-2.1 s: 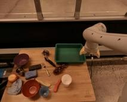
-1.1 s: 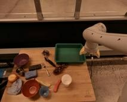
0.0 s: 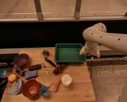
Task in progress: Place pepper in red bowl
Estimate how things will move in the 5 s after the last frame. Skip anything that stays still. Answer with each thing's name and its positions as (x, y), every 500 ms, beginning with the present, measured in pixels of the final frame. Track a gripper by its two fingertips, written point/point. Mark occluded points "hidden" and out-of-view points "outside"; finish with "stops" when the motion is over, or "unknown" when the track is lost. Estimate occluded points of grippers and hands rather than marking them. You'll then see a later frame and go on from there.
robot's right gripper: (81, 55)/(97, 57) (81, 55)/(97, 57) (74, 57)/(89, 56) (60, 64)/(75, 60) (59, 66)/(73, 61) (55, 68)/(69, 62) (50, 72)/(63, 65) (50, 72)/(63, 66) (49, 75)/(62, 69) (49, 77)/(62, 71) (50, 78)/(63, 73)

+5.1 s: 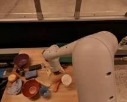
orange-red pepper: (57, 86) (57, 86) (57, 86) (57, 86) (57, 86) (60, 86) (62, 83) (62, 78) (56, 73) (49, 68) (46, 68)
white cup: (66, 80) (66, 80) (67, 82) (68, 83) (68, 85) (68, 85) (69, 85) (70, 84) stops
robot's right gripper: (50, 79)/(63, 73) (50, 80)/(63, 76) (53, 83)/(67, 80) (54, 85)/(68, 82) (55, 85)/(66, 83) (59, 84)/(62, 84) (61, 82)/(62, 81) (61, 75)/(62, 75) (54, 66)/(55, 66) (45, 63)/(46, 63) (45, 64)/(46, 64)

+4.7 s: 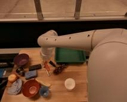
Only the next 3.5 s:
orange-red pepper: (47, 66) (45, 70) (36, 78) (32, 81) (32, 83) (33, 85) (30, 87) (31, 87)
robot's right gripper: (45, 63)/(46, 63) (44, 67)/(44, 66) (35, 76)/(36, 75) (29, 80)/(30, 79) (27, 84)/(32, 80) (24, 87)/(37, 77) (23, 87)/(37, 77) (24, 82)/(37, 71)

